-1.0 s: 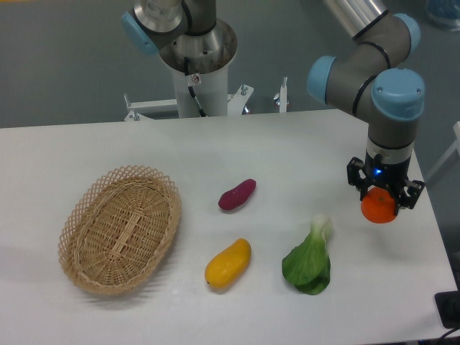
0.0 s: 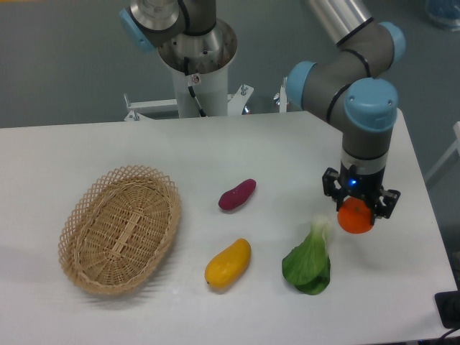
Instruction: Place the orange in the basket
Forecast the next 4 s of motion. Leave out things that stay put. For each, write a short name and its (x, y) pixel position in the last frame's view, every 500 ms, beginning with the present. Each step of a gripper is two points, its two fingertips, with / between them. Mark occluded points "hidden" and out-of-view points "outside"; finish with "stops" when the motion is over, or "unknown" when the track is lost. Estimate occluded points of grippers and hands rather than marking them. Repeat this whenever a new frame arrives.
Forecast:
orange: (356, 216) (308, 240) (245, 254) (167, 241) (145, 241) (122, 241) (115, 236) stops
gripper: (372, 217)/(351, 209) (328, 239)/(306, 232) (259, 257)/(237, 249) (178, 243)/(159, 235) (137, 240)/(118, 230) (136, 239)/(104, 221) (207, 239)/(168, 228) (291, 222)/(251, 210) (376, 202)/(335, 188)

